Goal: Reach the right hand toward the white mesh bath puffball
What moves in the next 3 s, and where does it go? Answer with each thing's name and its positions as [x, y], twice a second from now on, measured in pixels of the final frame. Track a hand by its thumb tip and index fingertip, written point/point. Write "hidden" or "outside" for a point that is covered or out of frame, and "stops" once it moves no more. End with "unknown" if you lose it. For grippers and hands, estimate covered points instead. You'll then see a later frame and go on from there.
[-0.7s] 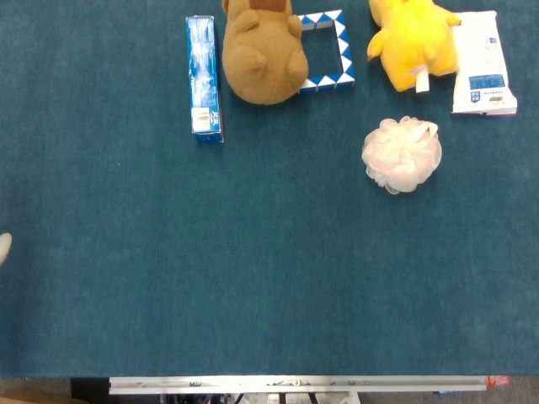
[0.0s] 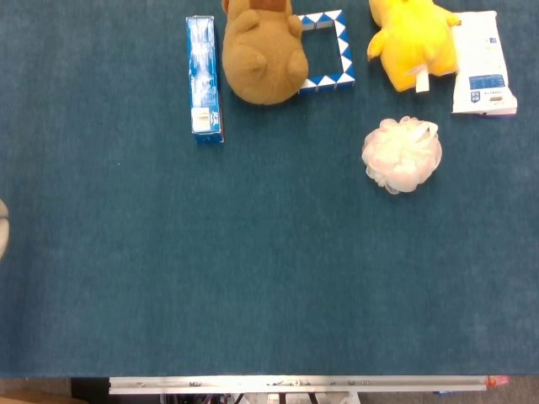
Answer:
left robot hand: [4, 222]/[4, 215] [4, 219]/[4, 213] [20, 214]/[23, 206] [88, 220]/[92, 214] [133, 225]/[137, 220] [147, 233]/[152, 228] [154, 236]/[159, 231]
right robot hand: outside outside outside [459, 214]/[459, 209] [391, 228]/[391, 223] [373, 235]/[373, 230] [378, 234]/[378, 229]

